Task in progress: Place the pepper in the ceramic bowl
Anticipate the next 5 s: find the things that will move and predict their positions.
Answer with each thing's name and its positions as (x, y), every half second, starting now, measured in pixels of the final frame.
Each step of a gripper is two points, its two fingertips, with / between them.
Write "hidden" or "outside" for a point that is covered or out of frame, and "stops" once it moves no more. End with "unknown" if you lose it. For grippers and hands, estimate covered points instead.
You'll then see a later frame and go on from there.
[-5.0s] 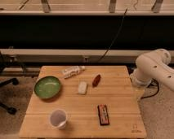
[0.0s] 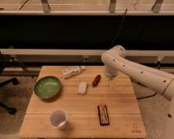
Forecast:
robot's right gripper: (111, 90)/(103, 76) (110, 89)/(102, 75) (109, 88)/(101, 74) (108, 87)/(101, 73) (108, 86)/(100, 73) (107, 85)/(99, 73) (107, 85)/(98, 72) (106, 85)/(97, 73) (105, 85)/(96, 73) stops

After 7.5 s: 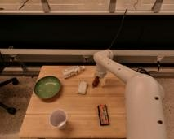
dark red pepper: (96, 81) (95, 82) (94, 81) (93, 80) (86, 78) (81, 77) (75, 76) (70, 76) (67, 76) (64, 77) (61, 78)
robot's right gripper: (101, 87)/(94, 80) (97, 85)/(95, 84) (95, 82)/(95, 81) (94, 81)/(93, 80) (89, 79)/(88, 79) (82, 78)/(82, 77) (78, 76)/(77, 76) (73, 76)/(72, 75) (69, 76)/(69, 75) (65, 77)/(64, 76) (62, 78)/(62, 77)

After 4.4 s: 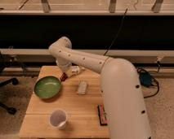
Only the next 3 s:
dark red pepper: (64, 77) (62, 78) (59, 79) (57, 80) (54, 81) (53, 82) (52, 83)
robot's right gripper: (66, 77)/(65, 76) (64, 77)/(63, 77) (61, 78)/(60, 78) (59, 79)/(58, 79) (55, 81)/(54, 80) (56, 83)/(51, 81) (59, 84)/(47, 81)

